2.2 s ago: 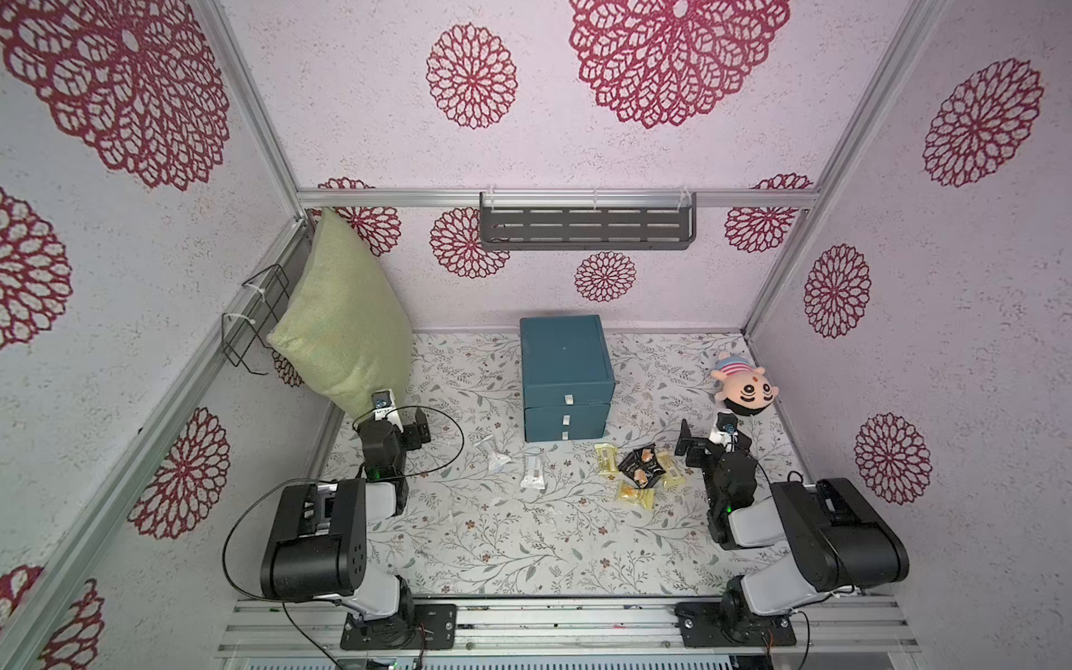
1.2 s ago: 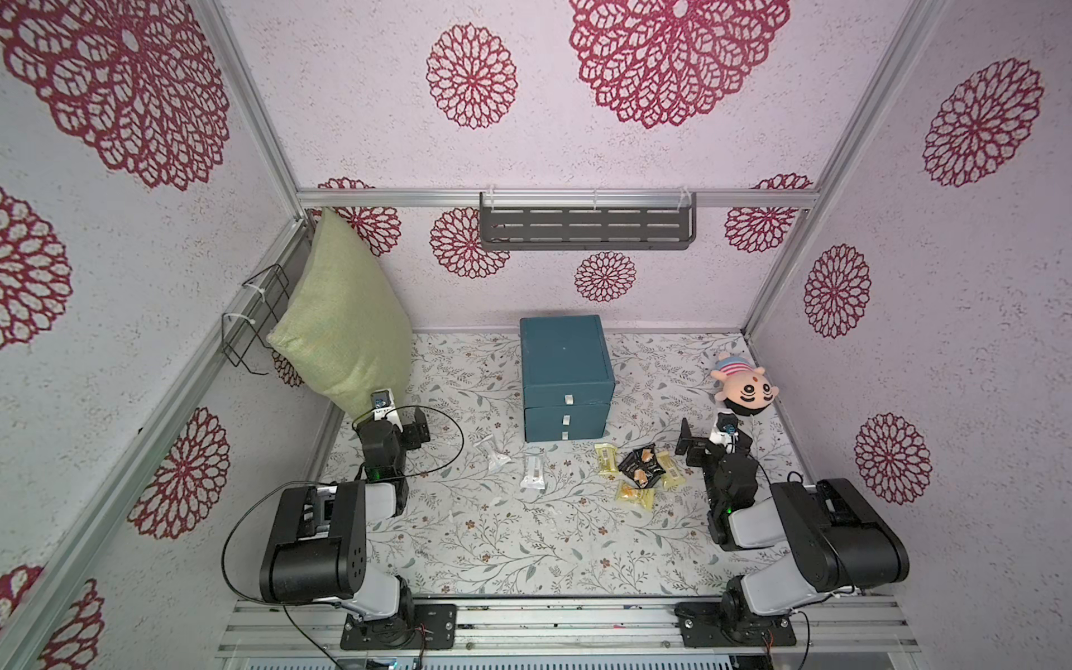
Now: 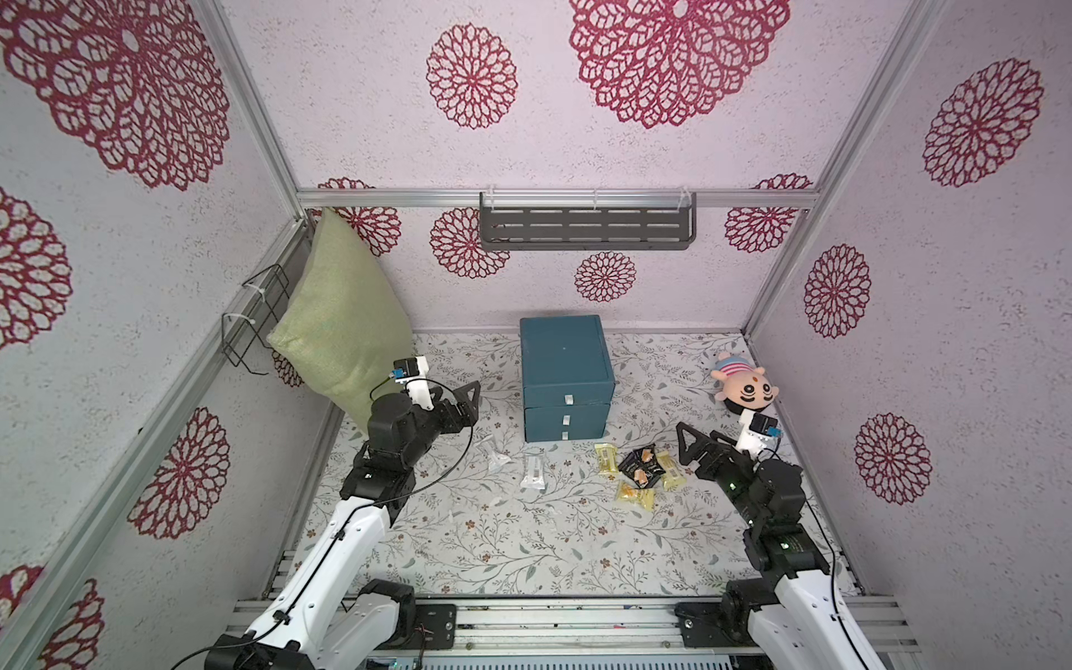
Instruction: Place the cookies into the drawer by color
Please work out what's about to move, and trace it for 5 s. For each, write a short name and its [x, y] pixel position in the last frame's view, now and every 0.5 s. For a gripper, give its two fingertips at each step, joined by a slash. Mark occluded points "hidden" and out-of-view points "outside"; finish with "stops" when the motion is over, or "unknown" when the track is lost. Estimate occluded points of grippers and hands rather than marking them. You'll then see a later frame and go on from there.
teal drawer: [566, 365] [566, 365] [566, 365] [566, 365] [566, 365] [566, 365] [570, 352] [577, 363] [584, 381] [586, 393] [587, 403]
robot's left gripper: [442, 390]/[479, 385] [455, 399]/[484, 386] [474, 412]/[505, 404] stops
robot's right gripper: [678, 425]/[710, 433] [620, 445]/[649, 446] [583, 425]/[602, 429] [567, 401]/[576, 408] [565, 393]/[574, 402] [566, 394]/[572, 400] [579, 379]/[580, 381] [584, 386]/[585, 387] [589, 414]/[590, 415] [589, 426]/[590, 427] [592, 439]/[593, 440]

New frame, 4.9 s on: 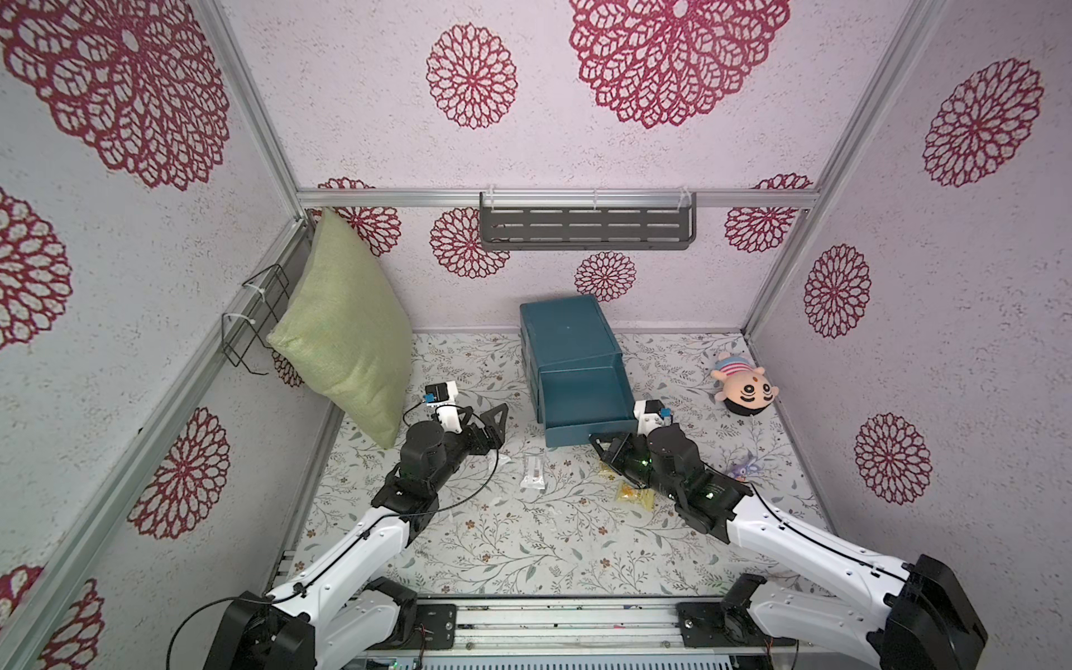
robot's left gripper: [472, 410]/[507, 408] [474, 410]/[509, 409] [476, 411]/[511, 410] [479, 413]/[514, 413] [491, 414]/[526, 417] [507, 452]/[545, 453] [507, 466]/[545, 464] [509, 469]/[548, 467] [514, 469]/[554, 466] stops
robot's right gripper: [591, 438]/[592, 439] [598, 422]/[599, 423] [607, 423]/[608, 424] [606, 418]/[622, 428] [622, 461]/[653, 474] [636, 497]/[666, 510] [648, 498]/[672, 511] [649, 507]/[662, 519] [646, 508]/[656, 517] [644, 497]/[652, 505] [645, 494]/[649, 498]

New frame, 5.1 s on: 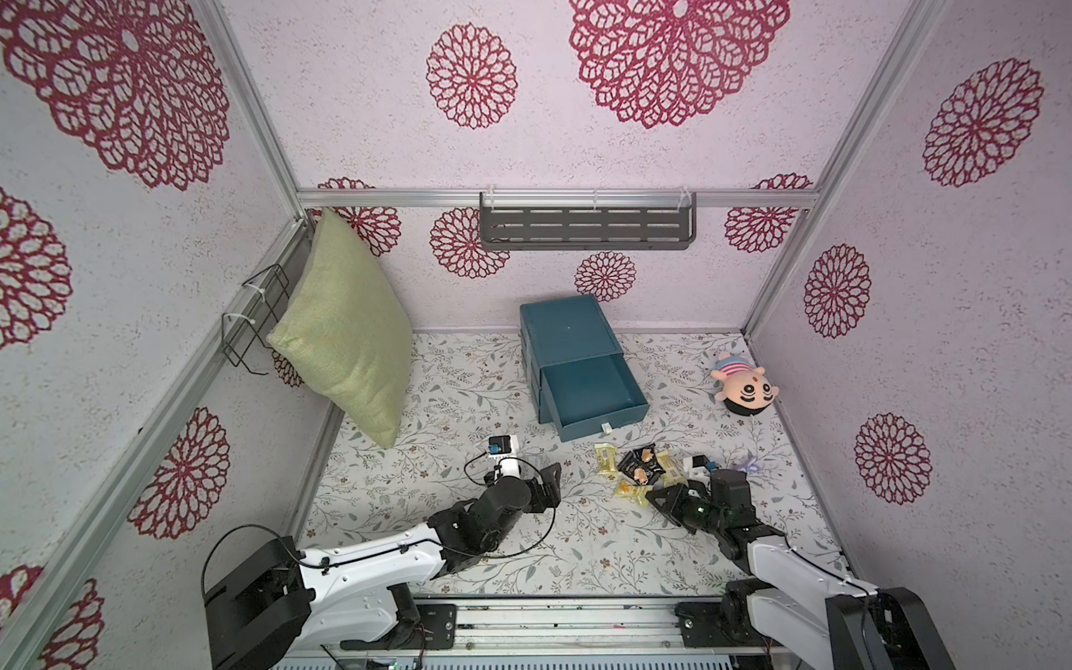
yellow cookie packet: [633, 491] [644, 467] [628, 429] [593, 382] [569, 359] [571, 366] [575, 391] [574, 404] stops
robot's left gripper: [519, 470]/[559, 467] [518, 466]/[558, 463] [498, 472]/[538, 468] [489, 474]/[529, 469] [492, 478]/[531, 474] [495, 478]/[534, 473] [503, 471]/[542, 465] [518, 473]/[558, 470] [512, 492]/[552, 490] [512, 494]/[550, 489] [501, 493]/[539, 486]
robot's right gripper: [647, 495]/[648, 497] [652, 477]/[653, 477] [664, 425]/[665, 425] [606, 364]/[606, 364] [579, 352]/[580, 352] [584, 366]/[585, 366] [587, 371]/[595, 374] [630, 372]/[650, 377] [654, 444]/[689, 457] [667, 463]/[693, 480] [673, 438]/[696, 453]

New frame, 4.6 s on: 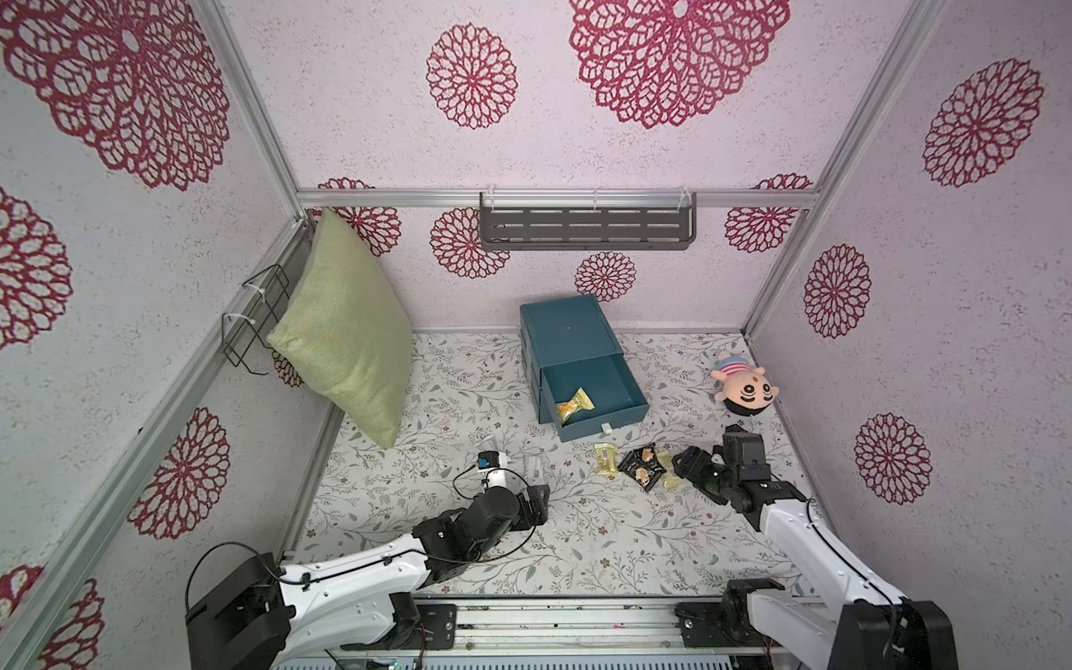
yellow cookie packet: [668, 471] [668, 471] [661, 482] [660, 484] [660, 484] [653, 490] [646, 497] [644, 496] [649, 485] [638, 441] [617, 394]
robot's right gripper: [673, 459]/[696, 476] [668, 436]/[691, 450] [651, 462]/[672, 474] [648, 483]/[667, 492] [670, 460]/[686, 471] [663, 461]/[672, 468] [661, 485]/[668, 490] [656, 499]/[657, 500] [653, 481]/[654, 482] [650, 439]/[651, 440] [632, 386]/[633, 387]

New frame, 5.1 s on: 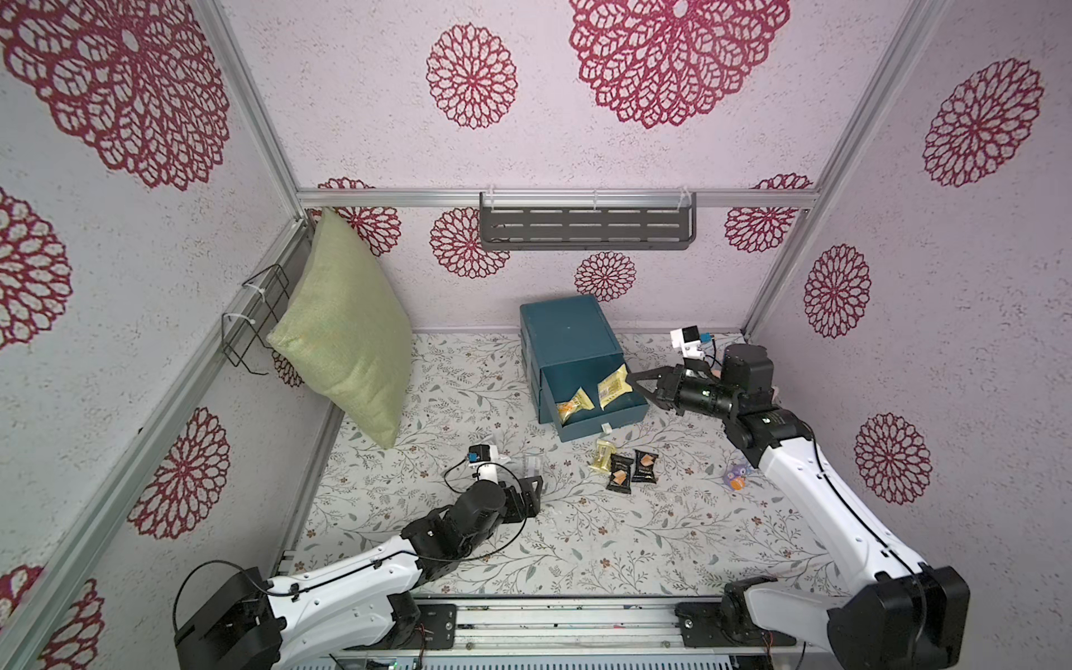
yellow cookie packet: [601, 456] [601, 456] [601, 456] [601, 456] [601, 456] [601, 456] [599, 457] [585, 468] [578, 476] [578, 474] [569, 479]
black cookie packet: [620, 474] [620, 474] [620, 474] [620, 474] [620, 474] [620, 474] [620, 476] [617, 490] [610, 508] stops
black cookie packet: [645, 466] [645, 466] [645, 466] [645, 466] [645, 466] [645, 466] [644, 467] [639, 477] [633, 491] stops
robot's left gripper: [504, 485]/[541, 480] [533, 489]/[571, 490] [548, 488]/[589, 495] [535, 488]/[575, 494] [528, 488]/[568, 493] [520, 487]/[560, 491] [518, 486]/[558, 489] stops
robot's right gripper: [627, 378]/[628, 379] [614, 368]/[617, 371] [636, 371]/[646, 378] [661, 440]/[669, 446] [649, 452]/[652, 457] [634, 429]/[638, 435] [612, 440]/[616, 445] [597, 464]/[601, 469] [592, 474]/[597, 478] [597, 459]/[605, 466] [575, 469]/[583, 475]

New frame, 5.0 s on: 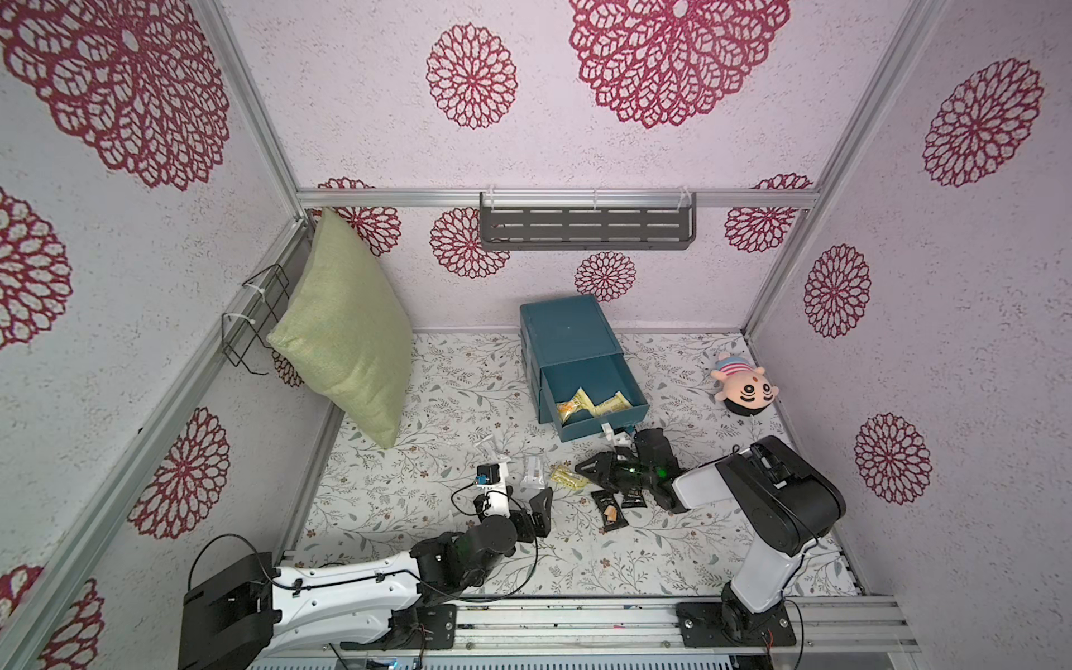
yellow cookie packet: [569, 479] [555, 484] [548, 488] stops
robot's left gripper: [511, 490]/[551, 492] [511, 490]/[551, 492] [505, 504]/[544, 500] [522, 518]/[539, 509] [533, 508]/[541, 501] [531, 506]/[536, 501] [529, 507]/[531, 505] [530, 489]/[531, 489] [514, 480]/[515, 479] [505, 465]/[507, 464] [509, 497]/[528, 486]
robot's right gripper: [575, 469]/[583, 475] [550, 497]/[558, 501] [555, 490]/[563, 493] [569, 495]/[578, 498] [581, 497]/[589, 500] [586, 500]/[595, 503] [586, 499]/[595, 503] [590, 500]/[600, 503] [598, 498]/[614, 501] [603, 497]/[633, 501] [602, 499]/[633, 503]

